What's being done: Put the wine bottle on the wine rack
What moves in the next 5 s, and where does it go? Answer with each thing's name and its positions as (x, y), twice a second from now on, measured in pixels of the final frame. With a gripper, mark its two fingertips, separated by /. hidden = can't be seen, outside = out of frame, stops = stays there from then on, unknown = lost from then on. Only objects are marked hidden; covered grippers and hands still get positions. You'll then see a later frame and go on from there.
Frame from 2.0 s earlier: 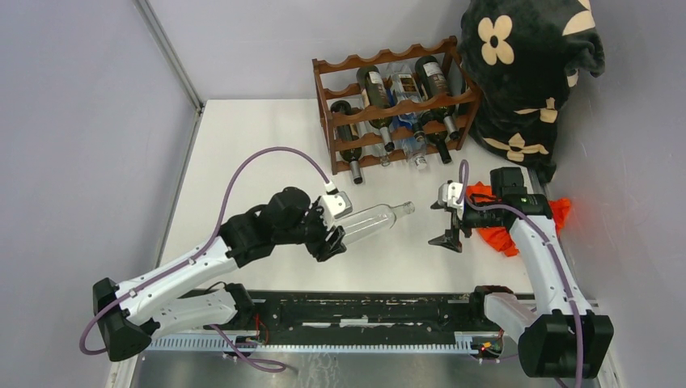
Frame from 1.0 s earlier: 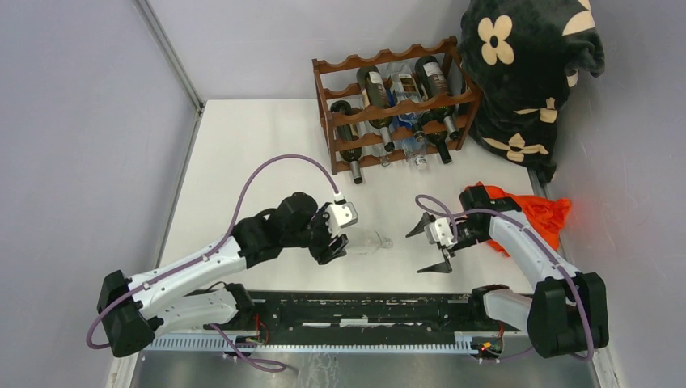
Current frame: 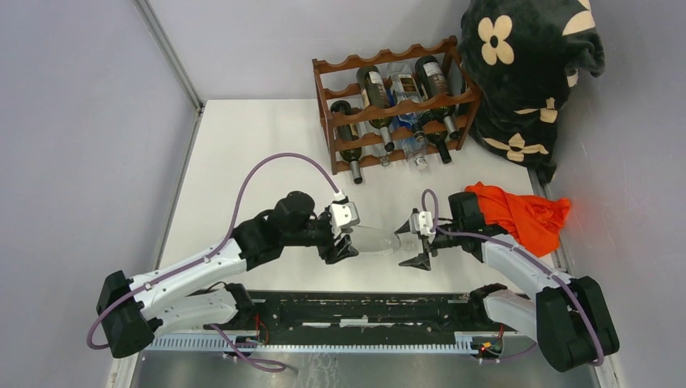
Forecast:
robot's left gripper: (352, 232)/(358, 253) (357, 235)/(360, 256) (355, 232)/(360, 253) (338, 216)/(354, 244) (337, 211)/(353, 239) (340, 205)/(358, 231) (357, 229)/(368, 260) (366, 226)/(377, 257) (371, 233)/(375, 253) (367, 238)/(371, 258) (367, 239)/(371, 259)
robot's right gripper: (399, 264)/(395, 233) (396, 262)/(393, 249) (400, 254)/(398, 243) (402, 249)/(401, 238) (402, 249)/(401, 239) (403, 249)/(402, 238) (402, 249)/(401, 238) (402, 249)/(401, 238) (403, 249)/(401, 238) (401, 263)/(397, 236) (398, 259)/(396, 238)

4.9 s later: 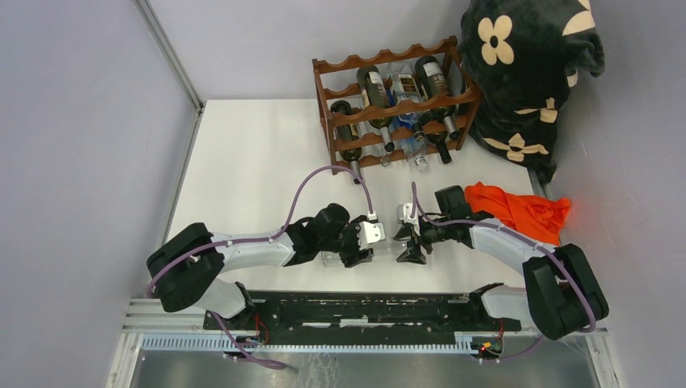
clear glass wine bottle: (364, 251) (363, 253) (362, 252) (362, 252) (364, 243) (365, 228) (368, 206) (378, 178) (382, 160) (378, 153) (373, 144)
robot's left gripper: (367, 239)/(371, 259) (366, 241)/(369, 261) (366, 241)/(369, 261) (355, 214)/(367, 244) (328, 195)/(351, 221) (315, 196)/(339, 219) (310, 197)/(336, 218) (292, 186)/(321, 208) (292, 184)/(322, 206) (298, 184)/(327, 207) (300, 181)/(329, 203)
robot's right gripper: (397, 260)/(395, 238) (400, 257)/(399, 240) (400, 256)/(398, 246) (399, 255)/(398, 245) (400, 251)/(400, 243) (398, 246)/(399, 238) (400, 226)/(403, 220) (403, 199)/(408, 196) (404, 190)/(410, 188) (397, 183)/(403, 182) (389, 169)/(394, 169)

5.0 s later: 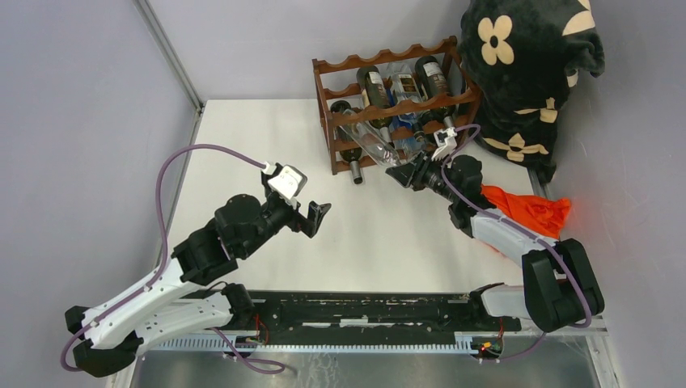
clear glass wine bottle: (372, 144) (368, 136) (361, 130) (356, 125) (351, 121) (349, 111) (345, 108) (344, 110) stops
robot's left gripper: (300, 181)/(329, 203) (298, 181)/(328, 203) (302, 163)/(334, 185) (291, 125)/(328, 137) (284, 102)/(319, 109) (283, 96)/(317, 101) (274, 92)/(308, 97) (275, 95)/(308, 99) (277, 95)/(310, 100) (278, 95)/(311, 100) (287, 103)/(318, 108)
robot's right gripper: (388, 169)/(394, 169) (383, 164)/(389, 164) (375, 156)/(381, 156) (372, 149)/(378, 150) (361, 148)/(368, 148) (355, 137)/(362, 138) (346, 131)/(354, 133) (342, 130)/(353, 133) (338, 128)/(354, 132) (341, 140)/(363, 142) (342, 153)/(365, 153)

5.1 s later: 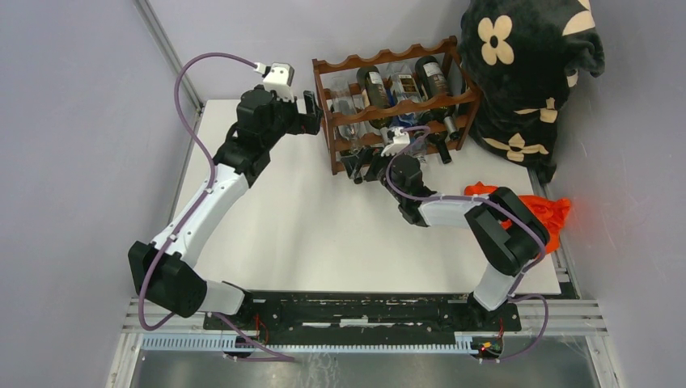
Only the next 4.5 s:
robot's left gripper: (291, 107)/(322, 111) (295, 119)/(324, 119) (286, 135)/(314, 132) (254, 126)/(281, 126) (236, 143)/(262, 145) (224, 150)/(251, 155) (227, 158)/(255, 164) (231, 161)/(260, 167) (236, 159)/(266, 165) (236, 159)/(266, 165)
robot's right gripper: (343, 157)/(367, 155) (369, 183)/(391, 161) (448, 135)/(478, 109) (485, 114)/(535, 93) (504, 109)/(561, 91) (499, 132)/(555, 106) (510, 107)/(565, 92) (520, 104)/(577, 94) stops

